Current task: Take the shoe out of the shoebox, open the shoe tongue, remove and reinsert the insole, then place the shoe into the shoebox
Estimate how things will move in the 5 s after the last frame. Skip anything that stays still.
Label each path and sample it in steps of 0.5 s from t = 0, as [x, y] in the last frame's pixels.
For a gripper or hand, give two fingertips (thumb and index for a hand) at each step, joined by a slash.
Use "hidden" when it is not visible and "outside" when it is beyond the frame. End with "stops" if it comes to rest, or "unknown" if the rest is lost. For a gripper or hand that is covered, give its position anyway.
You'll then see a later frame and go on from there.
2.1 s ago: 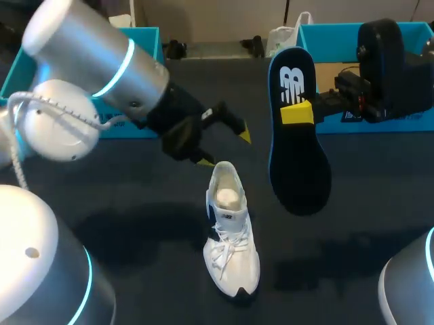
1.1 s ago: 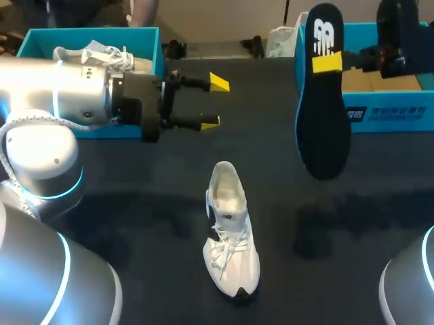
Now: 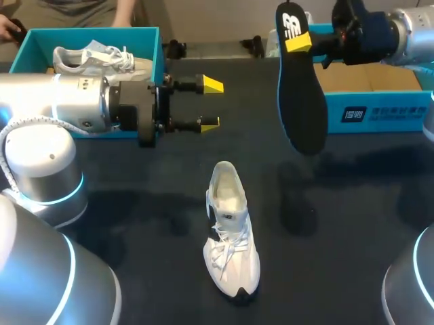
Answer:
black and blue insole: [301, 81] [272, 89] [265, 90] [248, 97] [242, 100] [243, 96] [245, 91] [228, 96] [211, 101] [199, 104] [201, 103]
human hand on the left: [20, 29]/[15, 40] [11, 32]/[3, 42] [3, 31]/[1, 37] [3, 29]/[1, 34] [8, 15]/[7, 22] [12, 18]/[8, 24] [13, 37]/[2, 39] [13, 43]/[3, 47] [13, 48]/[3, 55] [13, 51]/[4, 60] [15, 46]/[7, 55]
human hand on the right: outside outside [122, 24]/[130, 29] [118, 10]/[124, 15] [99, 4]/[105, 8] [94, 11]/[103, 16] [104, 24]/[118, 28] [106, 25]/[119, 29] [108, 26]/[119, 30] [110, 25]/[120, 29] [108, 18]/[118, 23]
robot's left gripper: [223, 90]/[219, 121] [223, 90]/[219, 120] [222, 89]/[219, 121] [228, 87]/[225, 117] [236, 85]/[233, 112] [237, 88]/[236, 101] [238, 91]/[238, 95] [238, 93]/[237, 96] [211, 105]/[211, 107] [193, 102]/[193, 105] [199, 102]/[199, 105]
robot's right gripper: [286, 49]/[286, 50] [257, 56]/[257, 57] [250, 59]/[250, 60] [228, 68]/[228, 69] [227, 68]/[227, 69] [227, 68]/[227, 69] [227, 68]/[227, 69] [228, 63]/[228, 72] [246, 51]/[243, 86] [254, 55]/[250, 90] [254, 55]/[250, 90]

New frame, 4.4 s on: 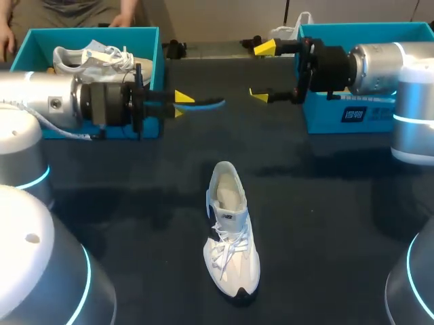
black and blue insole: [198, 104] [201, 103] [204, 103] [206, 104] [207, 108] [210, 115] [215, 124] [217, 128] stops
human hand on the left: [13, 52]/[3, 61] [15, 47]/[6, 56] [17, 42]/[9, 51] [18, 39]/[11, 48] [20, 41]/[13, 51] [19, 46]/[12, 55] [17, 53]/[8, 60] [15, 56]/[5, 61] stops
human hand on the right: [110, 26]/[120, 30] [109, 19]/[118, 24] [107, 12]/[116, 18] [99, 8]/[108, 17] [82, 11]/[89, 21] [75, 13]/[83, 24] [75, 16]/[84, 26] [81, 19]/[92, 27] [92, 20]/[103, 27] stops
robot's left gripper: [194, 103]/[194, 106] [196, 101]/[196, 104] [199, 103]/[199, 105] [198, 98]/[197, 99] [200, 97]/[200, 97] [202, 101]/[202, 100] [209, 109]/[209, 108] stops
robot's right gripper: [254, 55]/[250, 90] [254, 55]/[250, 90] [254, 55]/[250, 90] [254, 55]/[250, 90] [254, 55]/[250, 90] [254, 55]/[250, 90] [251, 57]/[253, 92] [247, 44]/[261, 79] [219, 38]/[249, 68] [198, 50]/[238, 69] [174, 66]/[217, 80]

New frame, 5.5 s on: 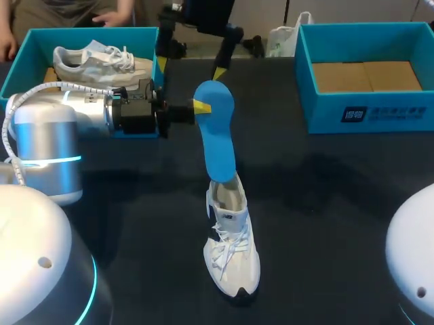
black and blue insole: [217, 129] [217, 129] [217, 129] [217, 129] [217, 129] [209, 114] [195, 83] [190, 74] [182, 70] [184, 81] [189, 89]
human hand on the left: [14, 57]/[3, 62] [14, 57]/[3, 62] [14, 57]/[3, 62] [14, 57]/[3, 62] outside outside outside outside [26, 32]/[17, 43] [28, 30]/[19, 44] [30, 29]/[20, 45]
robot's left gripper: [211, 111]/[211, 110] [211, 111]/[211, 110] [211, 111]/[211, 110] [211, 111]/[211, 110] [211, 111]/[211, 109] [204, 100]/[204, 98] [189, 78]/[189, 77] [187, 78]/[187, 79] [177, 77]/[177, 79] [184, 87]/[184, 90] [181, 87]/[181, 90]
robot's right gripper: [164, 72]/[208, 79] [180, 44]/[220, 64] [209, 55]/[239, 85] [233, 63]/[247, 97] [245, 69]/[245, 105] [249, 75]/[243, 110] stops

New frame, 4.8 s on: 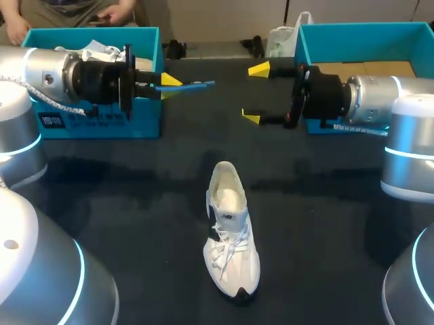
black and blue insole: [185, 87] [194, 93] [202, 100] [204, 101] [207, 102] [208, 102] [208, 102] [208, 102] [214, 101] [220, 99] [226, 102]
human hand on the right: [98, 15]/[110, 24] [82, 21]/[94, 27] [66, 26]/[79, 30] [83, 21]/[95, 27] [100, 15]/[111, 25] [110, 13]/[121, 24] [108, 18]/[120, 26] stops
robot's left gripper: [181, 87]/[181, 89] [186, 88]/[186, 90] [197, 98]/[197, 100] [199, 99]/[199, 101] [201, 100]/[201, 102] [203, 100]/[203, 102] [203, 100]/[203, 102] [203, 100]/[203, 102] [202, 97]/[202, 104] [180, 85]/[175, 122] [181, 88]/[173, 127]
robot's right gripper: [248, 75]/[243, 111] [248, 75]/[243, 111] [242, 81]/[239, 114] [232, 90]/[233, 121] [220, 93]/[224, 122] [208, 99]/[214, 125] [207, 108]/[210, 120] [205, 110]/[207, 118] [205, 114]/[206, 116] [218, 112]/[218, 113] [222, 113]/[222, 114]

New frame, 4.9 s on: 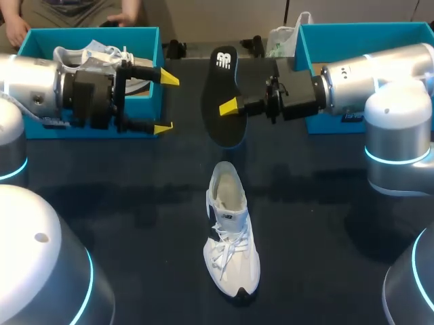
black and blue insole: [223, 100] [237, 109] [240, 115] [242, 121] [239, 126] [238, 129] [234, 132] [232, 134] [232, 133] [229, 131] [227, 136]
human hand on the right: [108, 18]/[120, 26] [108, 18]/[120, 26] [108, 18]/[120, 26] [107, 18]/[119, 26] [105, 19]/[118, 27] [97, 25]/[111, 29] stops
robot's left gripper: [178, 85]/[172, 123] [180, 103]/[169, 143] [183, 115]/[169, 153] [184, 126]/[175, 162] [181, 139]/[174, 173] [183, 155]/[177, 187] [189, 168]/[187, 199] [195, 173]/[194, 204] [198, 178]/[197, 208] [201, 180]/[202, 209] [202, 180]/[202, 208]
robot's right gripper: [220, 113]/[221, 114] [234, 126]/[235, 127] [235, 128]/[235, 128] [236, 137]/[236, 138] [233, 144]/[234, 144] [232, 149]/[232, 149] [230, 155]/[230, 155] [226, 155]/[226, 155] [224, 156]/[225, 156] [222, 154]/[222, 154] [221, 160]/[221, 160]

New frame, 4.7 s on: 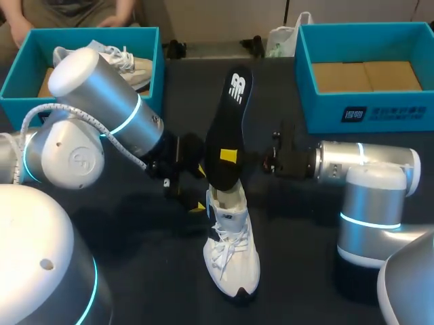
black and blue insole: [228, 131] [227, 140] [226, 148] [226, 157] [227, 170] [225, 171] [224, 168] [221, 165] [223, 168] [227, 175] [224, 173]
robot's right gripper: [221, 155]/[221, 154] [222, 163]/[222, 162] [223, 171]/[223, 171] [222, 182]/[222, 181] [222, 196]/[222, 196] [219, 199]/[220, 197] [217, 194]/[217, 191] [217, 191]/[217, 187] [217, 188]/[217, 188] [221, 200]/[221, 199] [218, 199]/[218, 194]

